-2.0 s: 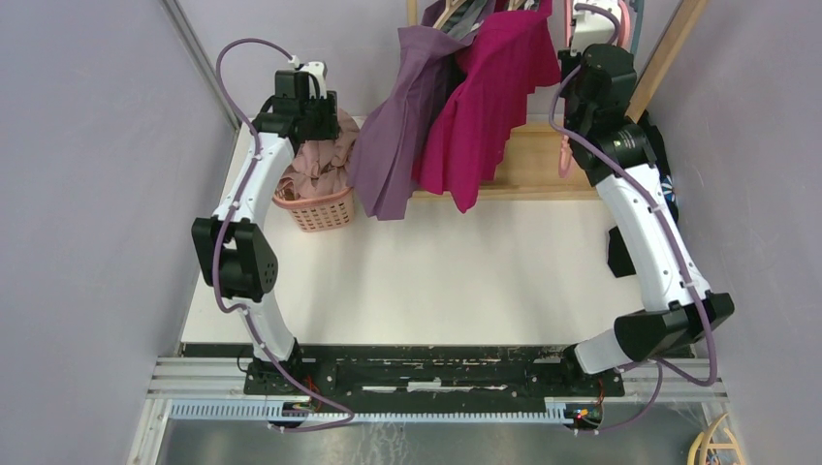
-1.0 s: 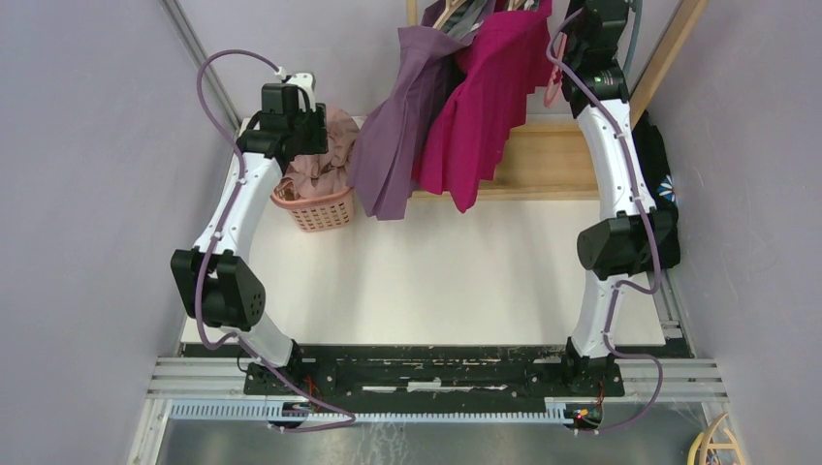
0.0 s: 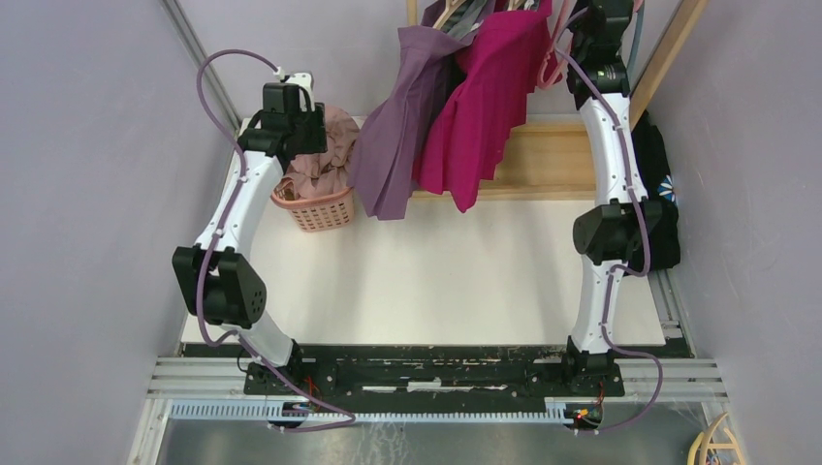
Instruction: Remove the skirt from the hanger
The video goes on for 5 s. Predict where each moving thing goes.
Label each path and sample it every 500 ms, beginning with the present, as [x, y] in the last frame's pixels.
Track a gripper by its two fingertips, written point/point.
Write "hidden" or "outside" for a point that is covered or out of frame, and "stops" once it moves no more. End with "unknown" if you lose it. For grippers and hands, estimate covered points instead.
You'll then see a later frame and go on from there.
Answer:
pink plastic hanger: [565, 13] [568, 19] [569, 26] [569, 27] [571, 28] [569, 28] [569, 26] [569, 26] [570, 27] [571, 29] [577, 31]
robot's left gripper: [304, 141]/[324, 141] [309, 146]/[329, 146] [306, 141]/[326, 141] [309, 136]/[329, 135] [325, 141]/[344, 141] [327, 140]/[346, 141] [333, 140]/[352, 140] [342, 145]/[360, 145] [344, 149]/[361, 149] [342, 152]/[360, 152] [338, 154]/[356, 154]
robot's right gripper: outside [593, 6]/[595, 6] [578, 3]/[580, 3] [583, 2]/[585, 2] [582, 14]/[584, 14] [569, 16]/[570, 16] [570, 4]/[572, 3] [549, 2]/[551, 2] outside outside [562, 9]/[595, 4]

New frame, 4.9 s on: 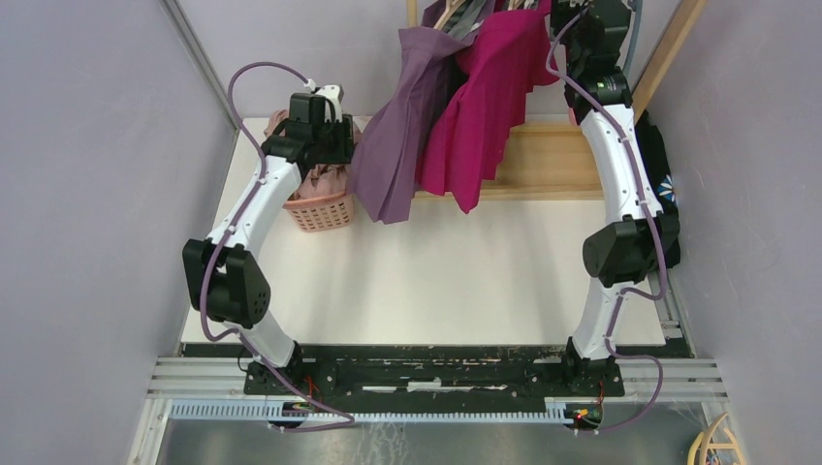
pink plastic hanger: [577, 32] [580, 26] [581, 26] [578, 28] [575, 31] [569, 36] [566, 41] [567, 46] [569, 52] [573, 58] [576, 63]
magenta pleated skirt: [485, 103] [485, 98] [485, 100] [490, 102] [490, 103] [489, 103] [489, 104] [492, 108] [496, 110] [503, 109] [507, 108]
purple skirt: [408, 114] [408, 110] [408, 113] [418, 117] [421, 118] [419, 118] [420, 119] [424, 120] [433, 120] [447, 119] [454, 118]
robot's left gripper: [338, 153]/[356, 153] [337, 149]/[355, 150] [337, 141]/[355, 142] [379, 130]/[395, 134] [373, 132]/[389, 136] [373, 128]/[389, 132] [373, 129]/[390, 133] [375, 137]/[391, 141] [382, 140]/[397, 144] [447, 154]/[460, 167] [480, 152]/[495, 169]
robot's right gripper: [562, 9]/[594, 4] outside outside outside outside [561, 25]/[590, 22] [566, 36]/[571, 36] [559, 40]/[565, 39] [546, 81]/[552, 80] [571, 69]/[578, 67] [579, 70]/[586, 69]

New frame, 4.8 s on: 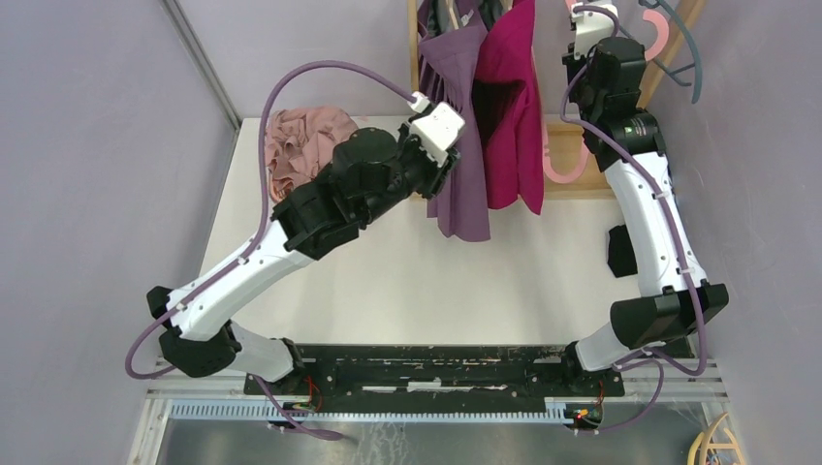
pink plastic hanger: [575, 62] [580, 72] [594, 85] [597, 91] [574, 90] [563, 90] [563, 92] [557, 92] [550, 89] [539, 71] [523, 44]
robot's left gripper: [447, 144]/[462, 159] [520, 188]/[532, 208] [525, 176]/[540, 203] [528, 156]/[535, 184] [537, 172]/[537, 196] [543, 173]/[541, 193] [520, 165]/[519, 189] [528, 152]/[529, 178] [537, 158]/[537, 158] [531, 144]/[531, 145] [512, 109]/[512, 110]
robot's right gripper: [581, 70]/[588, 69] [583, 75]/[590, 74] [621, 96]/[630, 96] [603, 100]/[611, 100] [578, 99]/[585, 99] [568, 100]/[574, 99] [572, 100]/[579, 99] [562, 102]/[569, 100] [556, 102]/[563, 101] [543, 116]/[583, 104] [533, 136]/[571, 121]

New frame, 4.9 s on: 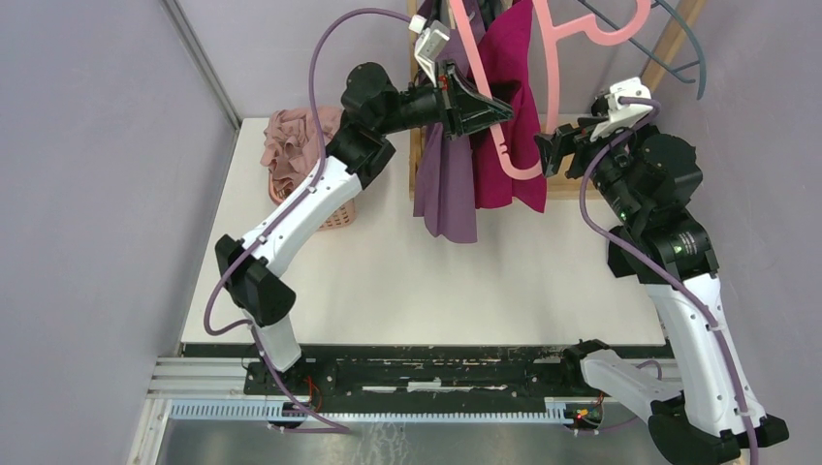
pink plastic hanger: [524, 45] [522, 41] [540, 39] [586, 55] [612, 69] [631, 63] [624, 52] [605, 40] [586, 31] [581, 30] [580, 28]
robot's left gripper: [514, 112]/[514, 112] [512, 108]/[512, 108] [489, 127]/[497, 146] [455, 141]/[470, 165] [445, 157]/[460, 181] [443, 160]/[458, 184] [431, 156]/[447, 181] [422, 156]/[439, 181] [409, 153]/[428, 176] stops
robot's right gripper: [536, 134]/[576, 119] [532, 127]/[542, 122] [555, 117]/[561, 115] [624, 111]/[632, 110] [665, 146]/[673, 145] [709, 141]/[717, 139] [682, 118]/[688, 116] [676, 80]/[683, 77] [642, 57]/[648, 54] [633, 67]/[638, 64] [618, 74]/[649, 58]

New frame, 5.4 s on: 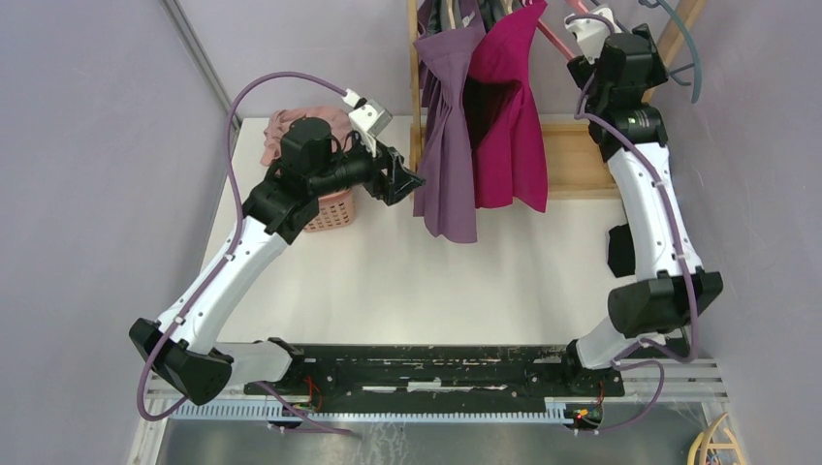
magenta pleated skirt: [506, 110] [506, 110] [503, 110] [491, 108] [495, 112] [495, 113] [498, 113] [504, 113] [516, 111] [518, 104] [530, 132]
light wooden hanger: [507, 4] [507, 4] [507, 4] [507, 4] [507, 4] [508, 4] [510, 5] [513, 5] [520, 6] [530, 6] [535, 32]
robot's left gripper: [404, 159]/[424, 179] [384, 157]/[410, 172] [376, 152]/[404, 166] [372, 154]/[401, 168] [374, 155]/[402, 169] [373, 159]/[401, 173] [372, 159]/[400, 173] stops
robot's right gripper: [610, 81]/[653, 61] [587, 78]/[609, 69] [532, 44]/[553, 42] [515, 37]/[533, 37] [506, 35]/[524, 35] [505, 47]/[517, 47] [497, 47]/[510, 47] [510, 47]/[512, 47] [521, 41]/[524, 41] [530, 30]/[533, 30] [542, 90]/[545, 89]

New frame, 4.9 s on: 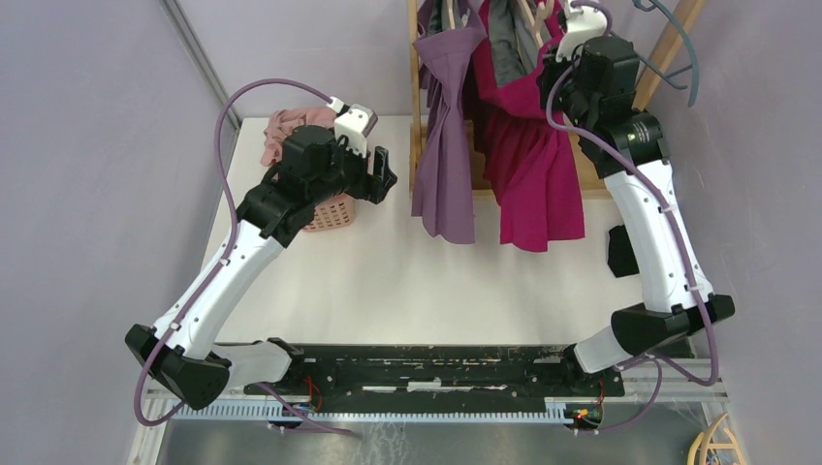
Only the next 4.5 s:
magenta pleated skirt: [529, 126] [536, 174] [540, 218] [521, 221] [511, 221] [509, 218] [508, 221] [538, 258] [535, 264] [530, 261]
light wooden hanger: [536, 26] [529, 79] [519, 129] [499, 141] [488, 144] [486, 143] [480, 137] [478, 144] [469, 149] [465, 147]
purple skirt: [446, 121] [440, 121] [430, 121] [431, 103] [432, 103] [431, 102] [429, 100] [431, 100] stops
robot's left gripper: [369, 165]/[396, 178] [378, 160]/[404, 174] [401, 117]/[423, 135] [402, 121]/[422, 140] [425, 126]/[427, 127] [415, 106]/[415, 106] [401, 97]/[401, 97] [384, 86]/[415, 113] [416, 77]/[428, 127] [441, 100]/[444, 145]
robot's right gripper: [542, 77]/[545, 76] [559, 150]/[561, 149] [558, 184]/[561, 183] [543, 193]/[545, 191] [531, 192]/[533, 191] [529, 190]/[531, 188] [527, 189]/[529, 187] [526, 191]/[528, 189] [520, 193]/[521, 191] [515, 190]/[516, 188]

